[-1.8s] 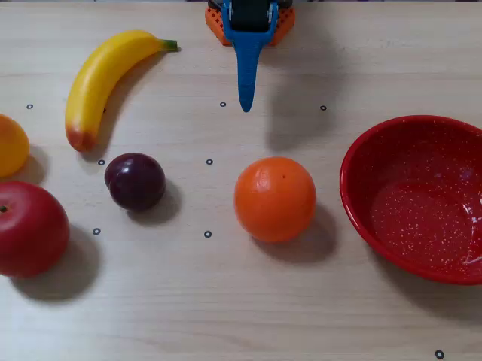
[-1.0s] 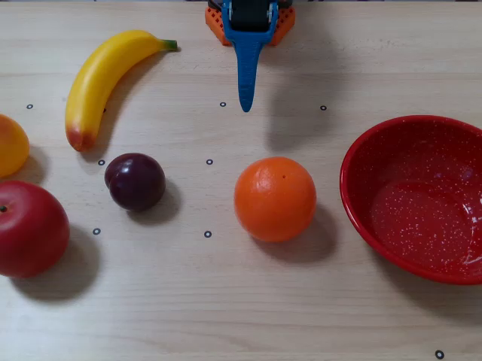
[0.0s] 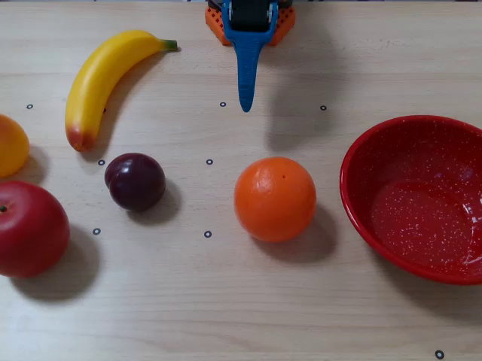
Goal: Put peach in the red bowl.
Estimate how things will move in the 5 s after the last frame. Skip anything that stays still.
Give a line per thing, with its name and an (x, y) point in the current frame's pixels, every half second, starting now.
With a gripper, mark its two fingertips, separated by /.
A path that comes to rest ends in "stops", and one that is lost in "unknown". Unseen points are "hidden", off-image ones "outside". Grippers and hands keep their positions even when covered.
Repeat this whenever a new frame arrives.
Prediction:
blue gripper: (246, 108)/(246, 111) (246, 108)/(246, 111) (246, 108)/(246, 111) (244, 109)/(244, 112) (231, 109)/(230, 112) (191, 89)/(189, 91) (129, 83)/(124, 84) (66, 83)/(58, 83) (49, 80)/(26, 87) (37, 73)/(3, 88) (28, 67)/(0, 82)

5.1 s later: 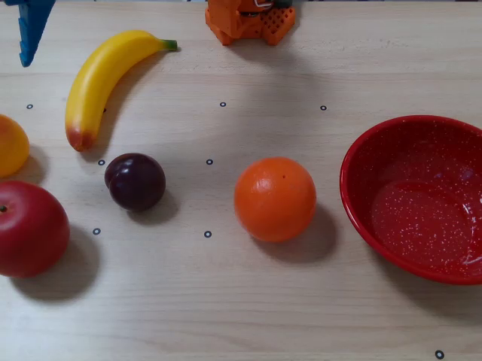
blue gripper: (26, 65)/(0, 81) (40, 87)/(0, 100) (42, 112)/(0, 121) (34, 125)/(0, 135) (40, 128)/(0, 138) (51, 137)/(0, 145) (47, 149)/(0, 155) (45, 154)/(0, 159) (43, 159)/(0, 164) (41, 162)/(0, 167) (41, 162)/(0, 171)

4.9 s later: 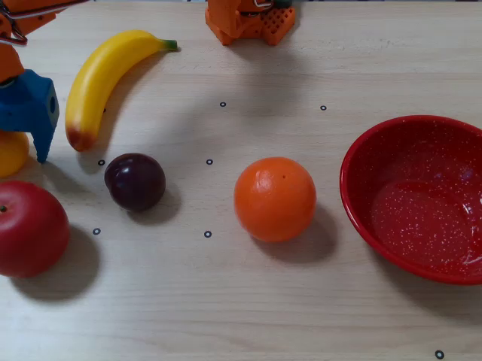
yellow-orange peach: (1, 146) (6, 147) (5, 149) (5, 149) (19, 143) (14, 119) (6, 93) (21, 93) (107, 113) (209, 137) (303, 147)
blue gripper: (41, 162)/(0, 171) (41, 162)/(0, 174) (39, 162)/(0, 174) (38, 162)/(0, 174) (52, 151)/(0, 167) (51, 127)/(0, 143) (43, 106)/(0, 120) (61, 97)/(0, 119) (132, 112)/(87, 145) (215, 131)/(195, 176) (290, 141)/(301, 190)

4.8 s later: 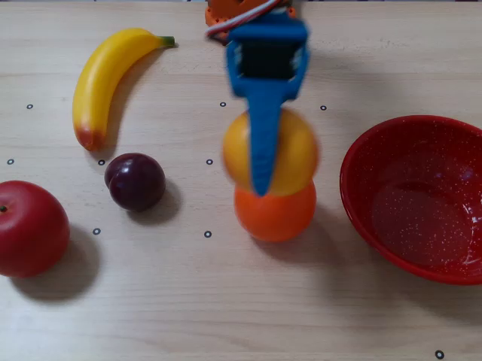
yellow-orange peach: (270, 151) (351, 142) (416, 141) (418, 171) (422, 187) (428, 193) (442, 200) (461, 211) (470, 217) stops
blue gripper: (265, 143)/(261, 194) (328, 137)/(362, 184) (379, 139)/(444, 182) (383, 166)/(450, 210) (386, 180)/(464, 220) (389, 183)/(480, 221) (399, 153)/(464, 165) (372, 130)/(386, 138) (343, 92)/(349, 93) (282, 52)/(284, 54) (263, 51)/(263, 53)

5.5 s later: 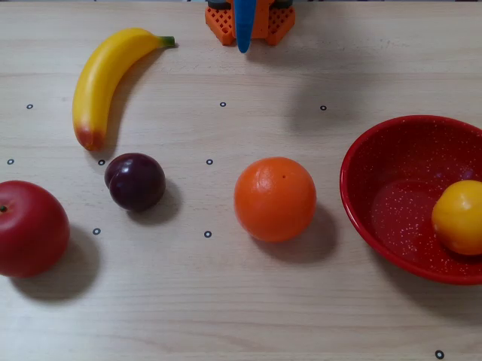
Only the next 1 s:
blue gripper: (244, 50)/(243, 52) (242, 74)/(241, 76) (240, 98)/(239, 101)

